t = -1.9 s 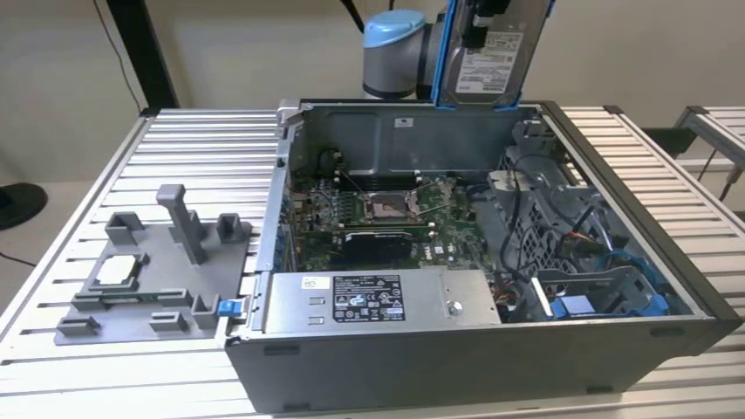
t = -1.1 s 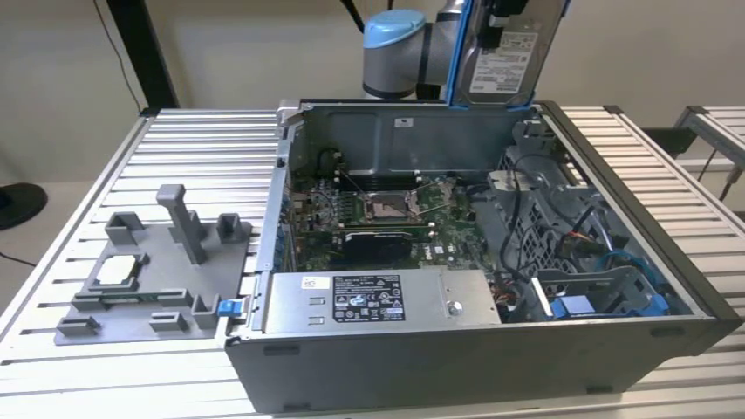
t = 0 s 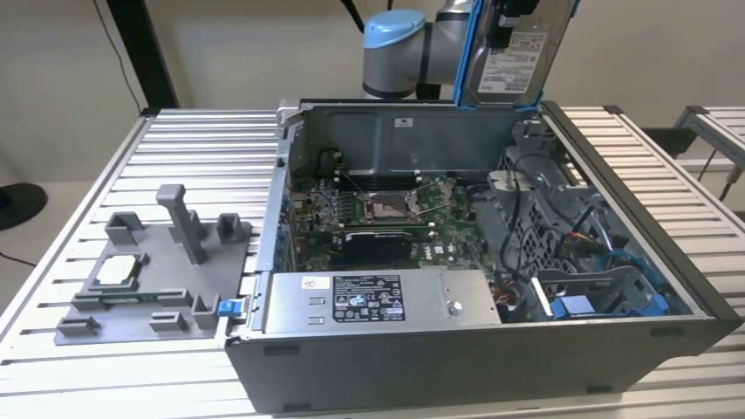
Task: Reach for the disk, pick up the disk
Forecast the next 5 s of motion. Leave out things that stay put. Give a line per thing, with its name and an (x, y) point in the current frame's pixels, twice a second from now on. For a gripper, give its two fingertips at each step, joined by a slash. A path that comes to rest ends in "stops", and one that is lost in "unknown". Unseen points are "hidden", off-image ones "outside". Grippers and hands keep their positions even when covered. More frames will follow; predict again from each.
hard disk in blue caddy: (512, 41) (518, 41) (521, 41) (522, 41) (523, 42) (526, 45) (528, 47) (530, 49) (530, 49) stops
robot gripper: (497, 48)/(492, 41) (503, 48)/(498, 41) (506, 48)/(501, 41) (507, 48)/(502, 41) (508, 49)/(503, 42) (510, 52)/(505, 44) (512, 54)/(507, 46) (513, 55)/(508, 47) (514, 56)/(508, 48) (515, 58)/(509, 50) (518, 61)/(512, 53)

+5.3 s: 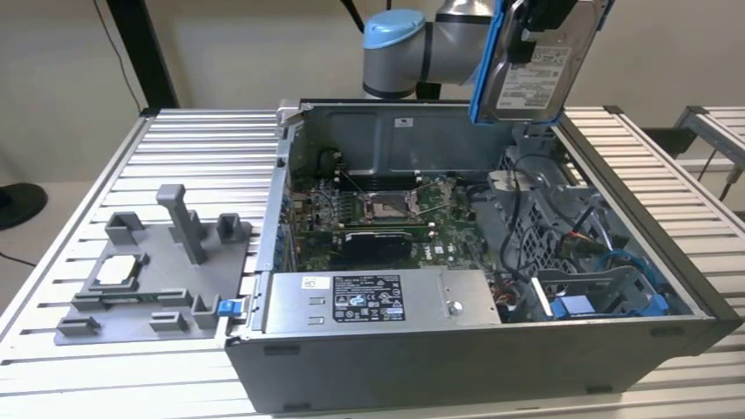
hard disk in blue caddy: (537, 55) (539, 57) (542, 60) (546, 63) (550, 66) (553, 70) (556, 73) (559, 76) (562, 79) stops
robot gripper: (519, 63)/(513, 55) (522, 65)/(516, 57) (524, 69)/(518, 60) (526, 72)/(520, 63) (530, 77)/(523, 67) (533, 80)/(526, 71) (536, 83)/(529, 74) (539, 87)/(532, 76) stops

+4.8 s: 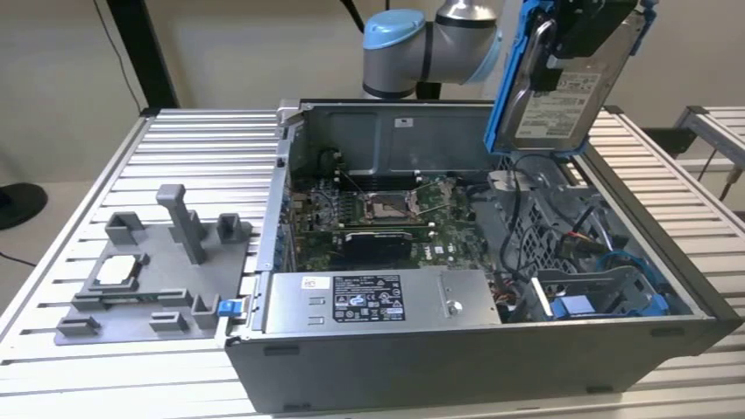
hard disk in blue caddy: (563, 79) (566, 81) (569, 85) (573, 89) (576, 93) (580, 97) (584, 101) (588, 105) (591, 108) (600, 116) (610, 125)
robot gripper: (542, 90)/(536, 79) (545, 93)/(538, 82) (548, 97)/(541, 86) (552, 101)/(544, 90) (555, 105)/(547, 93) (558, 109)/(550, 97) (561, 114)/(553, 102) (565, 118)/(557, 106) (568, 122)/(559, 109) (576, 132)/(566, 118) (586, 142)/(576, 128)

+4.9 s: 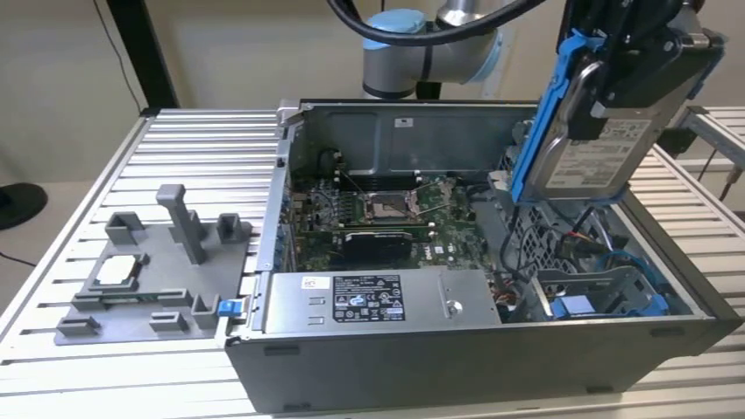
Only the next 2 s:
hard disk in blue caddy: (607, 123) (623, 134) (639, 147) (654, 158) (667, 168)
robot gripper: (583, 140)/(573, 126) (600, 150)/(588, 135) (618, 165)/(604, 149) (633, 177)/(619, 160) (647, 187)/(632, 170)

